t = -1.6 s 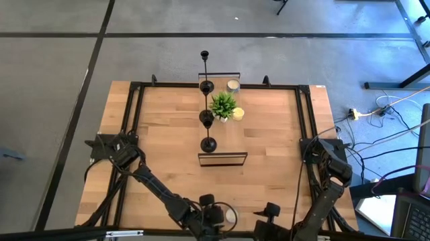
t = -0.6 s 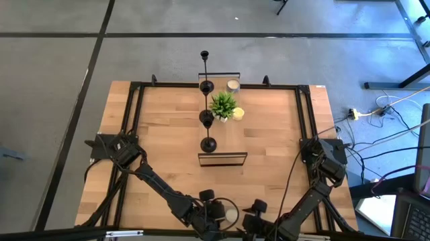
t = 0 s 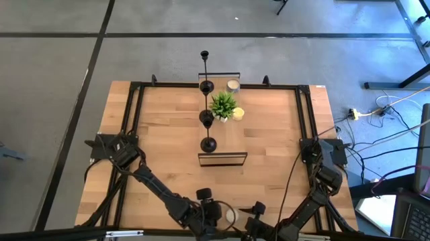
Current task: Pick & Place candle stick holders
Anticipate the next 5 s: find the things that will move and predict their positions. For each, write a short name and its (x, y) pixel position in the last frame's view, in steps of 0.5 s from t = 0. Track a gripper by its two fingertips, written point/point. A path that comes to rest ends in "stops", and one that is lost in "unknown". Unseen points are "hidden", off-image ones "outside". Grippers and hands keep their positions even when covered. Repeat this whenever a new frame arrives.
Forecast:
white candle in glass holder: (231, 216) (232, 216) (232, 216) (233, 215) (234, 214) (234, 214) (234, 216) (229, 213) (223, 209) (219, 207) (217, 207)
robot's left gripper: (220, 207)/(221, 216) (223, 208)/(224, 216) (223, 211)/(224, 219) (225, 211)/(224, 219) (226, 212)/(225, 220) (225, 210)/(224, 219) (217, 203)/(217, 211) (199, 194)/(202, 199) (187, 191)/(190, 196) (186, 186)/(189, 191) (186, 185)/(189, 190)
robot's right gripper: (232, 226)/(239, 209) (232, 224)/(239, 208) (230, 223)/(237, 207) (229, 222)/(237, 206) (228, 220)/(235, 205) (228, 219)/(234, 206) (228, 222)/(234, 209) (225, 219)/(231, 205) (219, 212)/(226, 199) (219, 213)/(225, 202) (221, 224)/(227, 211)

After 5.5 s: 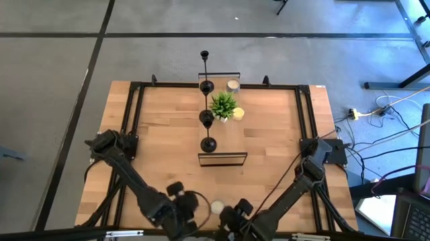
robot's left gripper: (194, 202)/(196, 207) (188, 205)/(189, 210) (177, 200)/(179, 204) (173, 194)/(175, 197) stops
robot's right gripper: (219, 225)/(227, 213) (222, 213)/(233, 207) (217, 204)/(229, 199) (217, 207)/(227, 201) (217, 209)/(227, 203) (219, 209)/(229, 204) (220, 208)/(227, 204) (220, 207)/(226, 204) (221, 208)/(225, 205) (225, 207)/(225, 207) (227, 205)/(227, 205)

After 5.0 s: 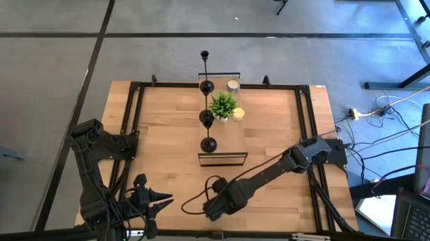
white candle in glass holder: hidden hidden hidden hidden hidden (234, 155) (243, 144) (245, 139) (239, 141) stops
robot's left gripper: (172, 196)/(173, 199) (172, 196)/(173, 200) (172, 198)/(172, 201) (167, 202)/(168, 206) (167, 202)/(168, 206) (174, 195)/(175, 198) (180, 186)/(182, 189) (184, 183)/(186, 185) stops
robot's right gripper: (227, 205)/(227, 205) (233, 180)/(233, 180) (229, 157)/(229, 157) (229, 150)/(229, 150) (232, 155)/(232, 155) (234, 147)/(234, 147) (246, 134)/(246, 134) (247, 129)/(247, 128) (239, 132)/(239, 132) (237, 132)/(237, 132) (236, 134)/(236, 134)

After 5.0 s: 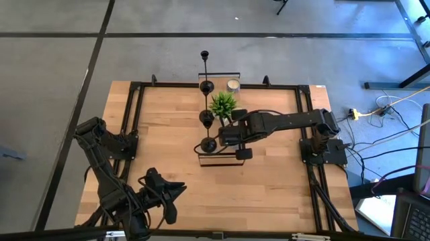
robot's right gripper: (236, 134)/(236, 134) (236, 136)/(236, 136) (236, 135)/(236, 135) (237, 136)/(237, 136) (239, 136)/(239, 136) (238, 136)/(238, 134) (238, 136)/(238, 134) (238, 137)/(238, 132) (236, 136)/(235, 127) (234, 128)/(235, 118) (254, 134)/(254, 124)

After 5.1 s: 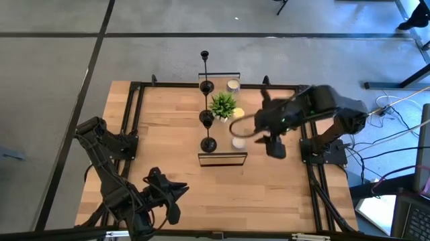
robot's left gripper: (187, 184)/(189, 187) (187, 186)/(189, 189) (187, 186)/(189, 189) (187, 187)/(189, 189) (190, 184)/(191, 187) (187, 170)/(189, 172) (179, 156)/(179, 156) (170, 138)/(170, 138) (160, 122)/(160, 122) (160, 112)/(160, 112) (164, 108)/(164, 108)
robot's right gripper: (255, 141)/(255, 130) (262, 160)/(261, 150) (266, 178)/(266, 167) (263, 177)/(264, 169) (259, 192)/(259, 191) (257, 192)/(257, 192) (251, 190)/(251, 190) (244, 174)/(244, 174) (235, 154)/(235, 154) (254, 139)/(254, 139) (263, 134)/(263, 134)

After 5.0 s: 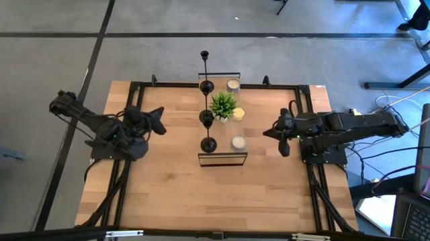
robot's left gripper: (164, 108)/(164, 108) (172, 103)/(172, 103) (189, 97)/(189, 97) (187, 100)/(187, 100) (176, 99)/(176, 99) (176, 102)/(176, 102) (176, 104)/(176, 104) (176, 120)/(176, 120) (175, 115)/(175, 115) (166, 121)/(166, 121) (170, 128)/(170, 128)
robot's right gripper: (263, 134)/(263, 134) (273, 130)/(273, 130) (276, 129)/(276, 129) (277, 121)/(277, 121) (269, 122)/(269, 122) (265, 129)/(265, 129) stops

